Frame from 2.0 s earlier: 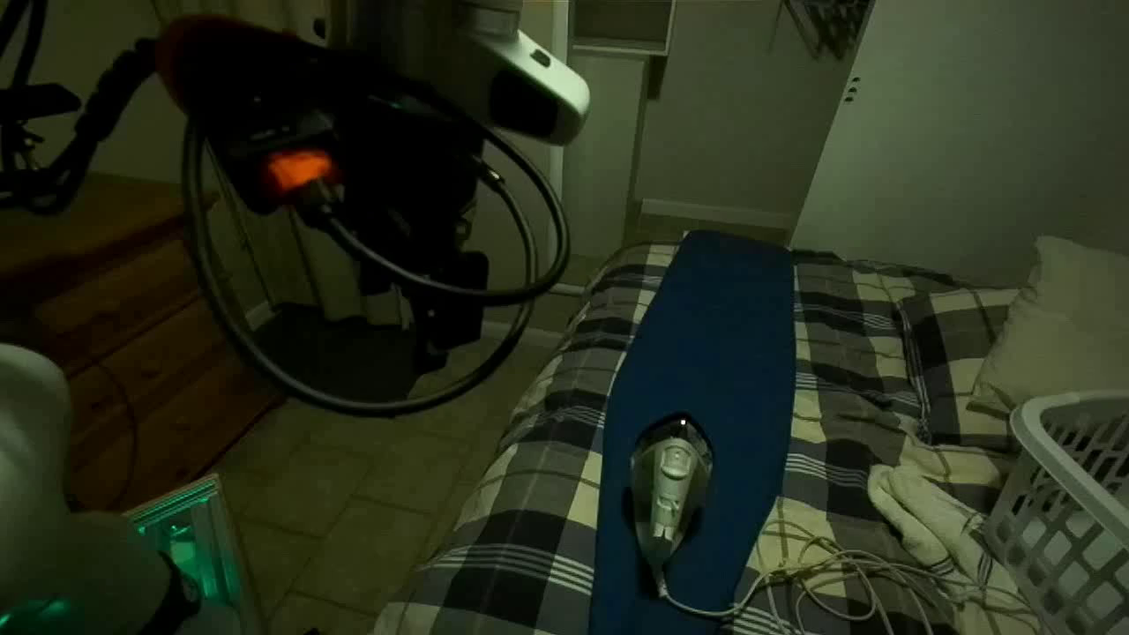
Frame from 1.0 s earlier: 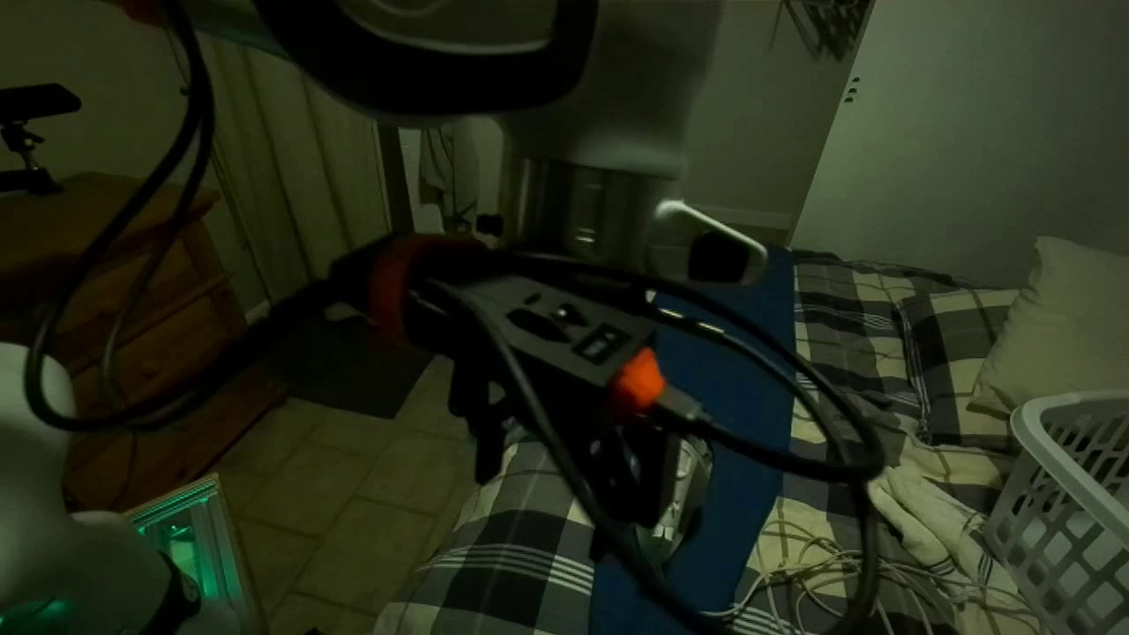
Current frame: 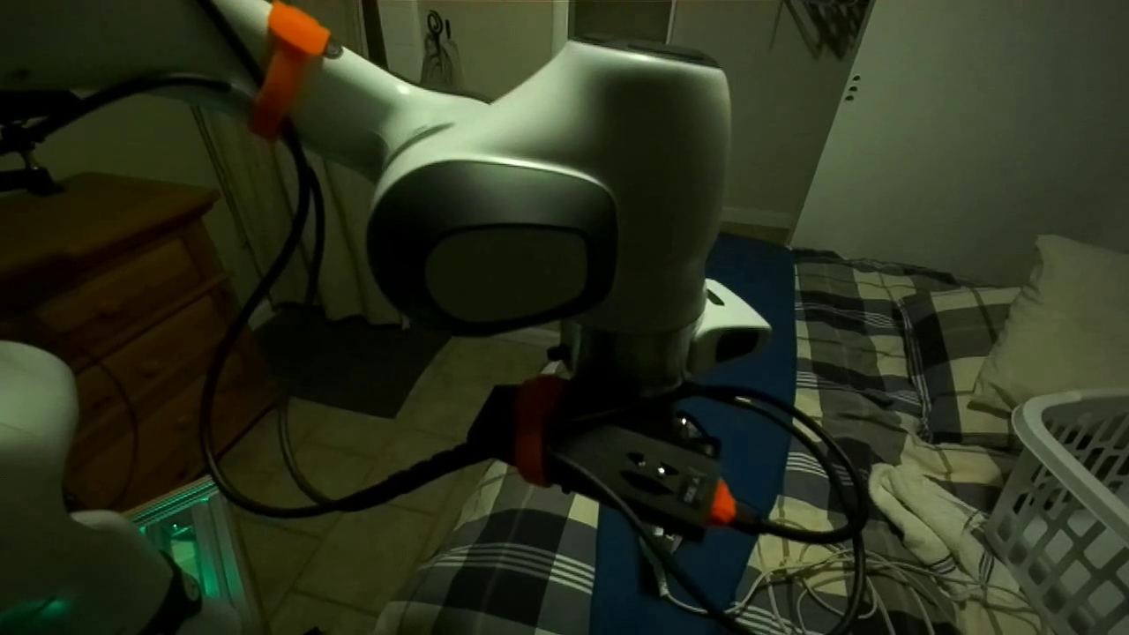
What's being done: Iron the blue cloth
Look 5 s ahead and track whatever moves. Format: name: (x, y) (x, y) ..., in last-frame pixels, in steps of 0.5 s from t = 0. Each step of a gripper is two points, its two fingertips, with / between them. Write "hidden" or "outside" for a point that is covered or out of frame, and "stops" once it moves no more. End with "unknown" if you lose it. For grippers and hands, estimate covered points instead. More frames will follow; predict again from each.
white clothes iron: (670, 489) hidden hidden hidden hidden hidden hidden (684, 519) (684, 480) (673, 470) (672, 469)
gripper: (669, 528)/(576, 491) (734, 533)/(644, 510) (714, 497)/(636, 477) (707, 534)/(635, 512) (701, 533)/(646, 516) (682, 520)/(656, 512) (687, 511)/(666, 506) (703, 511)/(684, 507) (744, 502)/(702, 494) (772, 485)/(707, 475) (763, 435)/(702, 432)

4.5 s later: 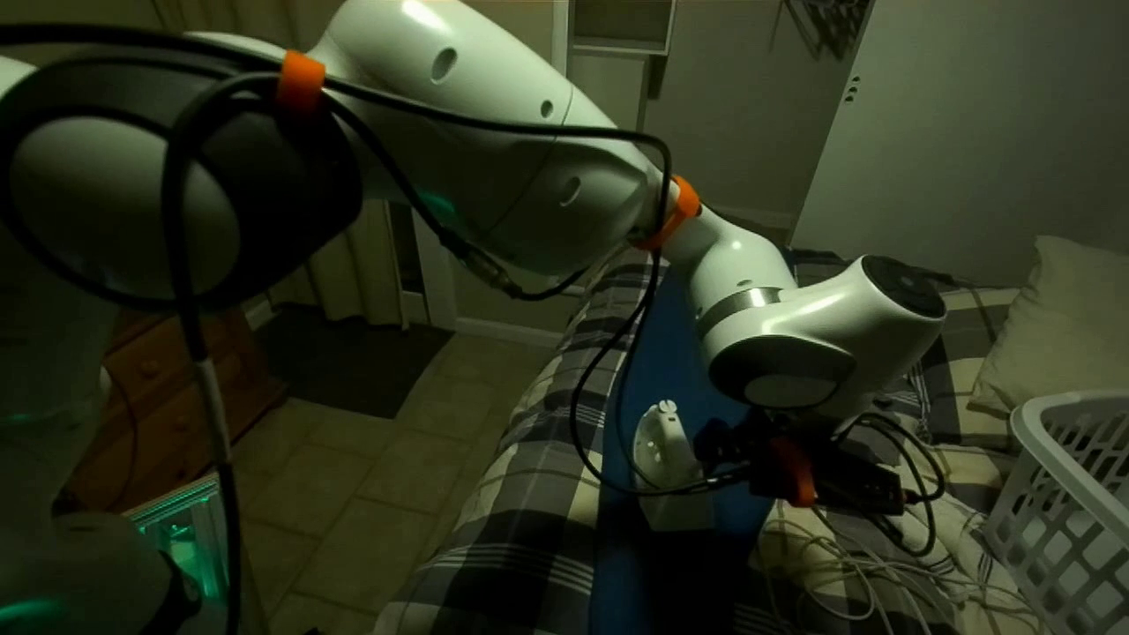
white clothes iron: (672, 469) (672, 469) (672, 469) (672, 469) (672, 469) (674, 475) (681, 493) (690, 514) (698, 536) (707, 540) (709, 508)
gripper: (773, 482)/(708, 473) (761, 434)/(700, 430) (727, 443)/(671, 438) (702, 452)/(655, 446) (689, 454)/(668, 452) (690, 455)/(668, 453) (700, 487)/(677, 483) (707, 553)/(681, 544) (721, 551)/(695, 541) (731, 526)/(705, 518) (730, 496)/(706, 489)

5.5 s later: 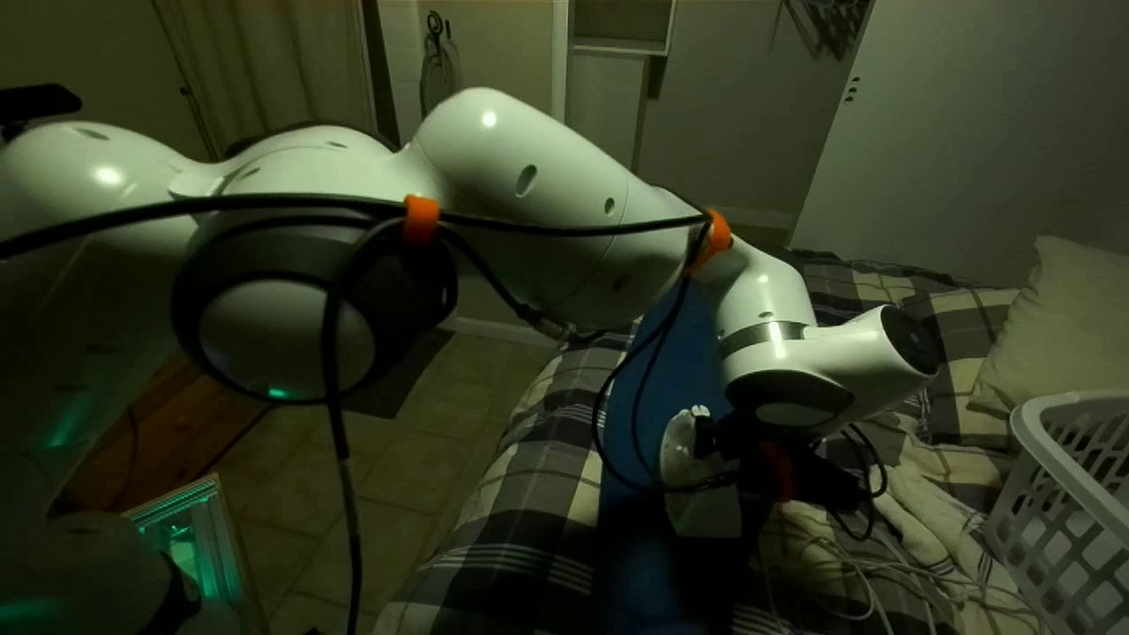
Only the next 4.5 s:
white clothes iron: (700, 474) (700, 469) (699, 485) (692, 521) (690, 526) (696, 494) (701, 480) (706, 467) stops
gripper: (719, 461)/(698, 457) (720, 452)/(699, 449) (721, 471)/(699, 466) (716, 511)/(693, 504) (712, 517)/(689, 508) (715, 483)/(693, 477) (722, 457)/(701, 453) (735, 446)/(695, 439) (752, 396)/(697, 392) (749, 379)/(688, 377)

